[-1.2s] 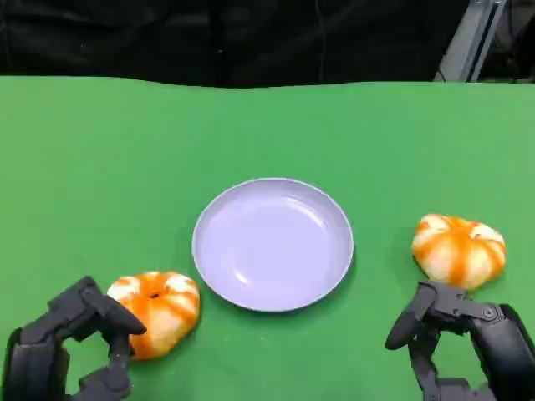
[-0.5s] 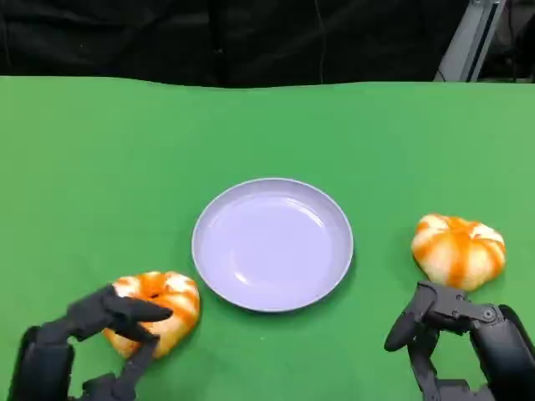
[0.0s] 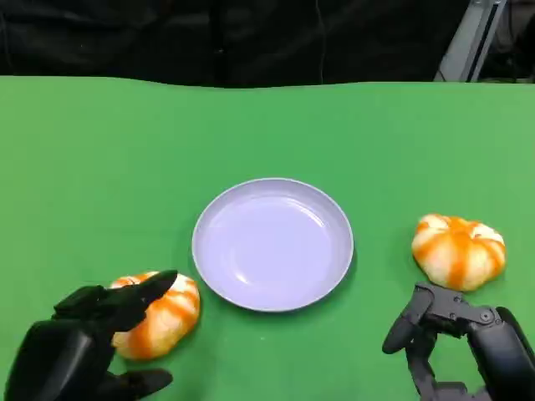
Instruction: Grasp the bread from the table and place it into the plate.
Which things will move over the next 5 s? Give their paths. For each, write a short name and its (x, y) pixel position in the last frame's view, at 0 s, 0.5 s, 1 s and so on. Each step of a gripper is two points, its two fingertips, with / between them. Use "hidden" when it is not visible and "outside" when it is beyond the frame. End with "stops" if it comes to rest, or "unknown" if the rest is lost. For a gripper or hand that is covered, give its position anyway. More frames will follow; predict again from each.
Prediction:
orange-striped bread roll: (152, 315) (152, 315) (150, 313) (145, 304) (178, 271) (211, 239) (246, 236) (259, 260) (260, 267) stops
left gripper: (171, 378)/(176, 273) (163, 368)/(184, 267) (160, 363)/(181, 281) (157, 338)/(171, 287) (186, 304)/(204, 256) (215, 270)/(237, 224) (240, 264)/(273, 205) (242, 285)/(290, 192) (231, 291)/(269, 188) (203, 299)/(229, 243) (146, 324)/(171, 313)

